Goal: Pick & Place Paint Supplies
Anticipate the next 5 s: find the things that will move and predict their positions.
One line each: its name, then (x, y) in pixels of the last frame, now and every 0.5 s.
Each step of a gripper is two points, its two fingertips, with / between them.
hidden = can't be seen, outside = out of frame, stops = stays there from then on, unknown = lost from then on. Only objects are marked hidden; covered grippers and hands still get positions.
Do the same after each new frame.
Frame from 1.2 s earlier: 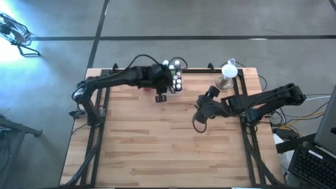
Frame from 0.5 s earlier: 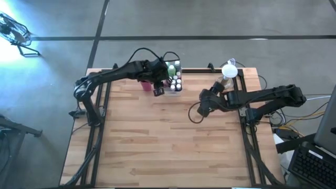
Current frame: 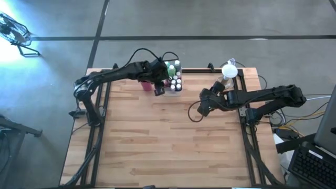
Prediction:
robot's left gripper: (162, 79)/(163, 83) (163, 81)/(164, 85) (165, 82)/(166, 86) (165, 84)/(165, 88) (166, 84)/(166, 88) (167, 79)/(168, 86) (162, 71)/(164, 78) (156, 100)/(156, 103) (138, 108)/(138, 108) (132, 110)/(132, 111) (134, 113)/(134, 113)
robot's right gripper: (201, 98)/(205, 92) (200, 98)/(205, 92) (200, 98)/(204, 92) (200, 99)/(205, 92) (199, 98)/(204, 92) (199, 98)/(204, 91) (194, 95)/(198, 89) (191, 105)/(191, 105) (199, 110)/(199, 110) (206, 109)/(206, 109) (207, 109)/(207, 109)

